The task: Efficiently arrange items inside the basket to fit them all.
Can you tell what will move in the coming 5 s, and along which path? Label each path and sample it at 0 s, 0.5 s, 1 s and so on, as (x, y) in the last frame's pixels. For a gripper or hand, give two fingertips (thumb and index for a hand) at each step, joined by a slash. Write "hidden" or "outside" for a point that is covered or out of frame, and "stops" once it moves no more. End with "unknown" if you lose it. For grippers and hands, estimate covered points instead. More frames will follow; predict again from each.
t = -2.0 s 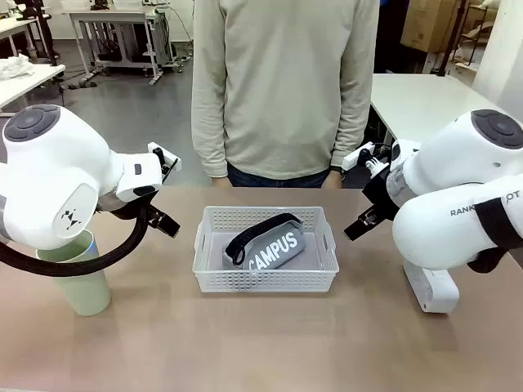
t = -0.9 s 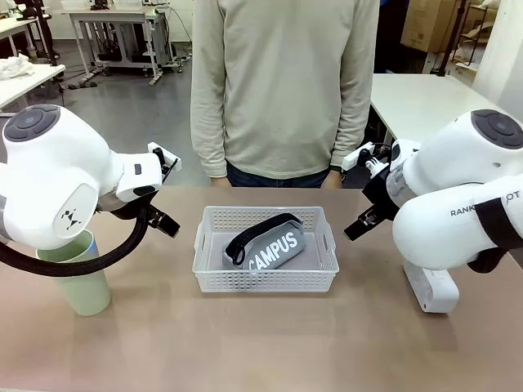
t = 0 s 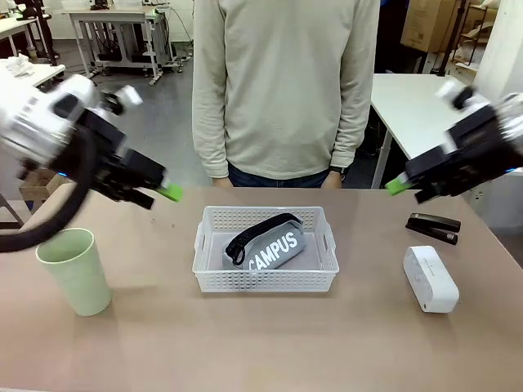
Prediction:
gray CAMPUS pencil case: (265, 245) (265, 245) (265, 245) (272, 238) (303, 240) (308, 241) stops
hand on the left: (232, 197)/(226, 210) (239, 187)/(233, 198) (258, 223)/(223, 243) (265, 229)/(238, 250) (308, 240)/(294, 266) (288, 184)/(287, 198) (233, 188)/(227, 200) (206, 194)/(200, 207) (204, 196)/(197, 209) (208, 195)/(202, 208) (240, 194)/(234, 208)
hand on the right: (320, 192)/(325, 205) (315, 186)/(322, 195) (283, 203)/(293, 219) (279, 203)/(286, 215) (295, 203)/(306, 217) (303, 170)/(303, 178) (316, 190)/(321, 203) (303, 188)/(308, 200) (299, 190)/(305, 201) (303, 191)/(310, 203) (332, 192)/(337, 204)
robot's left gripper: (184, 201)/(159, 205) (11, 138)/(26, 179) outside stops
robot's right gripper: (411, 204)/(382, 196) outside outside outside outside outside outside outside (480, 216)/(443, 204) (457, 230)/(414, 227) (473, 226)/(426, 225)

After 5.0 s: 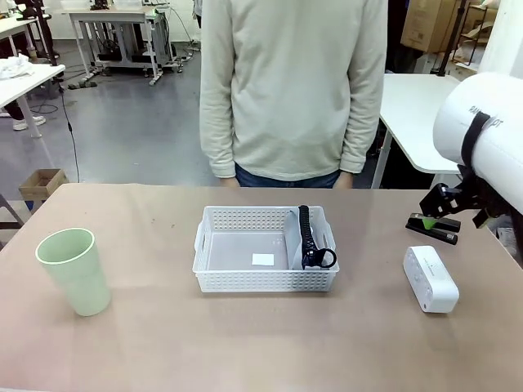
white rectangular speaker: (431, 278) (431, 278) (431, 278) (431, 278) (431, 278) (430, 278) (430, 278) (431, 260) (435, 221) (426, 200) (408, 191)
hand on the left: (240, 194)/(234, 208) (237, 195)/(230, 208) (223, 198)/(217, 211) (227, 198)/(221, 211) stops
hand on the right: (332, 192)/(337, 204) (334, 196)/(339, 208) (318, 194)/(323, 207) (312, 191)/(318, 204) (315, 191)/(321, 204) (316, 191)/(322, 204) (315, 190)/(321, 203) stops
robot's right gripper: (473, 226)/(426, 225) (470, 231)/(424, 229) (459, 269)/(415, 268) (457, 288)/(413, 285) (454, 289)/(410, 286) (440, 293)/(409, 289) (436, 291)/(412, 288) (437, 284)/(413, 281) (439, 231)/(415, 226) (438, 221)/(415, 215) (433, 215)/(409, 210)

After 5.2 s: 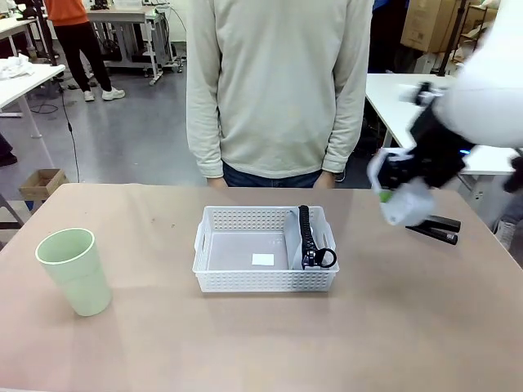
white rectangular speaker: (400, 188) (347, 199) (294, 210) (240, 221) (248, 242) (251, 251) (249, 250) (249, 249) (248, 249) (248, 249) (263, 248)
hand on the left: (227, 194)/(221, 208) outside outside outside outside outside outside outside (235, 189)/(229, 203) (227, 195)/(222, 214) (244, 204)/(244, 224)
hand on the right: (312, 190)/(318, 203) (313, 191)/(319, 204) (314, 192)/(320, 206) (315, 194)/(321, 207) (315, 194)/(321, 207) (315, 194)/(321, 207) (315, 193)/(321, 206) (312, 188)/(317, 201) (309, 184)/(314, 197) (270, 184)/(270, 204) (262, 196)/(268, 220)
robot's right gripper: (404, 200)/(381, 199) (285, 192)/(267, 201) (251, 221)/(237, 235) (251, 223)/(236, 237) (260, 247)/(246, 259) (261, 256)/(248, 268) (263, 248)/(241, 266) (263, 244)/(238, 264) (294, 218)/(265, 233) (383, 204)/(357, 192) (467, 192)/(465, 147)

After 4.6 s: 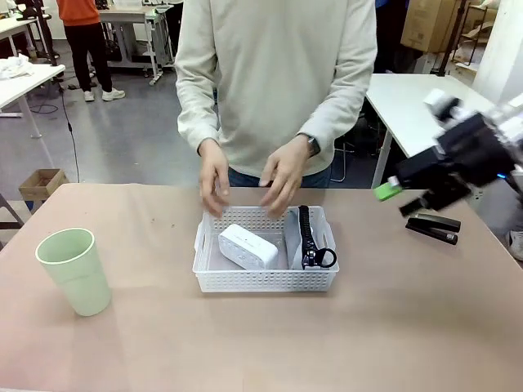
white rectangular speaker: (248, 249) (267, 248) (282, 247) stops
hand on the left: (226, 196)/(221, 216) (249, 206)/(249, 226) (263, 207)/(267, 224) (243, 167)/(242, 177) (205, 188)/(201, 201) (192, 195)/(186, 208) (193, 195)/(186, 208) (194, 194)/(187, 208) (198, 195)/(191, 208) (224, 196)/(218, 209) (232, 196)/(225, 209)
hand on the right: (262, 184)/(261, 205) (261, 199)/(270, 224) (260, 203)/(274, 232) (254, 163)/(262, 193) (304, 191)/(310, 204) (297, 186)/(304, 198) (293, 187)/(300, 199) (289, 187)/(296, 199) (296, 189)/(302, 202) (318, 190)/(324, 203) (325, 192)/(331, 205)
robot's right gripper: (401, 212)/(378, 193) (477, 193)/(479, 146) (473, 194)/(473, 148) (477, 194)/(476, 148) (477, 194)/(476, 148) (477, 194)/(476, 148) (449, 201)/(422, 170) (480, 193)/(437, 186) (479, 195)/(439, 193) (478, 193)/(438, 191) (452, 187)/(429, 197)

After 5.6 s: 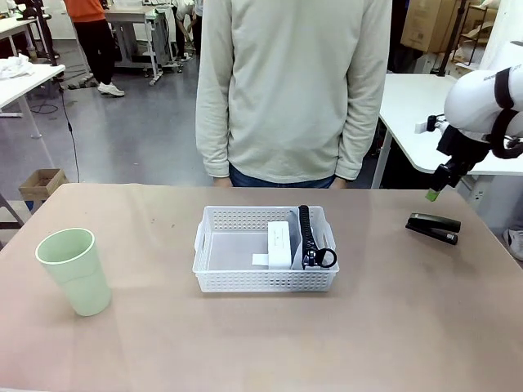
black stapler: (434, 228) (434, 228) (434, 228) (434, 228) (434, 227) (435, 224) (436, 222) (431, 213) (415, 199) (410, 199) (378, 189)
robot's right gripper: (451, 188)/(430, 199) (443, 205)/(427, 218) (441, 209)/(430, 224) (434, 220)/(427, 235) (435, 227)/(432, 237) (437, 225)/(434, 234) (437, 226)/(435, 232) (429, 220)/(427, 222) (413, 207)/(405, 205) (404, 209)/(396, 205) (388, 200)/(379, 197)

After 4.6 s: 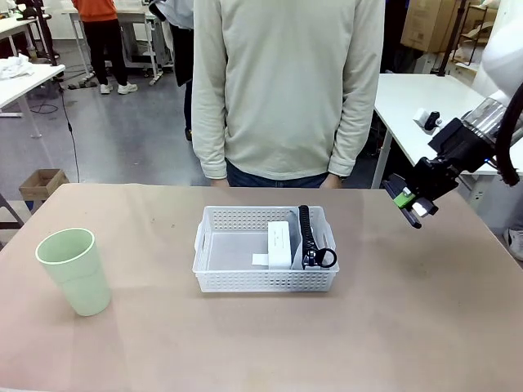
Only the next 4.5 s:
black stapler: (409, 200) (370, 186) (301, 204) (254, 220) (246, 222) (239, 241) (234, 247) (233, 249) stops
robot's right gripper: (404, 210)/(396, 206) (373, 195)/(364, 193) (299, 211)/(288, 214) (251, 225)/(240, 231) (251, 224)/(240, 231) (243, 244)/(232, 251) (239, 253)/(228, 260) (248, 244)/(221, 260) (251, 243)/(224, 257) (280, 216)/(254, 228)

